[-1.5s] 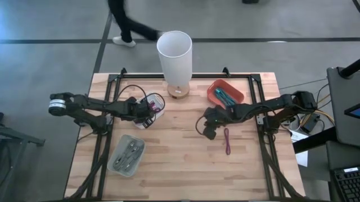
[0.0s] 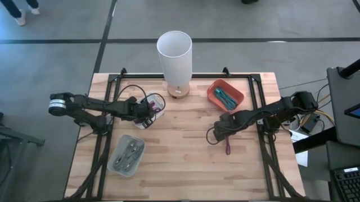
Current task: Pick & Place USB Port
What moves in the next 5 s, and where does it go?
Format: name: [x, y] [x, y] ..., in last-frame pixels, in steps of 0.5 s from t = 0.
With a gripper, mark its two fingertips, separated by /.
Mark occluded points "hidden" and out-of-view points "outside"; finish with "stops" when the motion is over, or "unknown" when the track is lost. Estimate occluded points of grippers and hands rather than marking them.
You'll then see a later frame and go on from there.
purple coiled USB cable: [227, 141] [227, 141] [228, 140] [219, 134] [203, 126] [194, 123] [188, 121] [184, 119] stops
robot's left gripper: [144, 109]/[146, 112] [144, 109]/[146, 112] [144, 109]/[146, 112] [146, 110]/[148, 112] [163, 109]/[164, 111] [178, 118]/[178, 121] [185, 120]/[185, 123] [185, 118]/[186, 121] [185, 116]/[185, 118] stops
robot's right gripper: [226, 132]/[227, 131] [227, 132]/[231, 131] [228, 131]/[231, 130] [215, 130]/[215, 130] [193, 117]/[193, 117] [190, 115]/[190, 115] [184, 113]/[185, 112] [180, 112]/[180, 112] [180, 113]/[180, 113] stops

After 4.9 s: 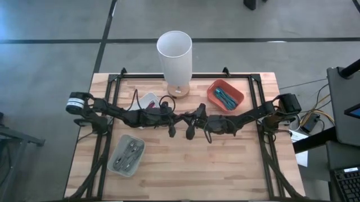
purple coiled USB cable: [185, 120] [185, 118] [185, 118] [184, 118] [181, 118] [172, 115] [160, 113] [156, 112] [151, 112] stops
robot's left gripper: [184, 117]/[184, 117] [181, 118]/[182, 120] [184, 113]/[186, 120] [185, 112]/[186, 116] [184, 115]/[184, 116] [178, 115]/[178, 115] [158, 103]/[158, 103] [148, 103]/[148, 104] [147, 107]/[147, 107] [148, 106]/[150, 109] [150, 99]/[152, 102]

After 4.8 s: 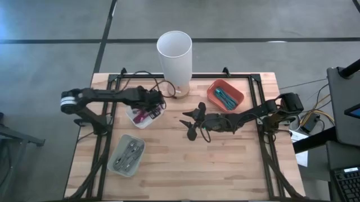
robot's left gripper: [149, 101]/[151, 104] [150, 101]/[152, 105] [146, 111]/[147, 115] [142, 112]/[142, 116] [135, 110]/[135, 114] [135, 112]/[136, 116] [137, 114]/[137, 118] [140, 116]/[140, 120] [140, 116]/[141, 120] stops
robot's right gripper: [180, 120]/[183, 114] [193, 116]/[195, 110] [209, 118]/[210, 113] [221, 122]/[220, 117] [228, 121]/[227, 116] [230, 121]/[229, 116] [232, 122]/[231, 117] [231, 123]/[230, 118] stops

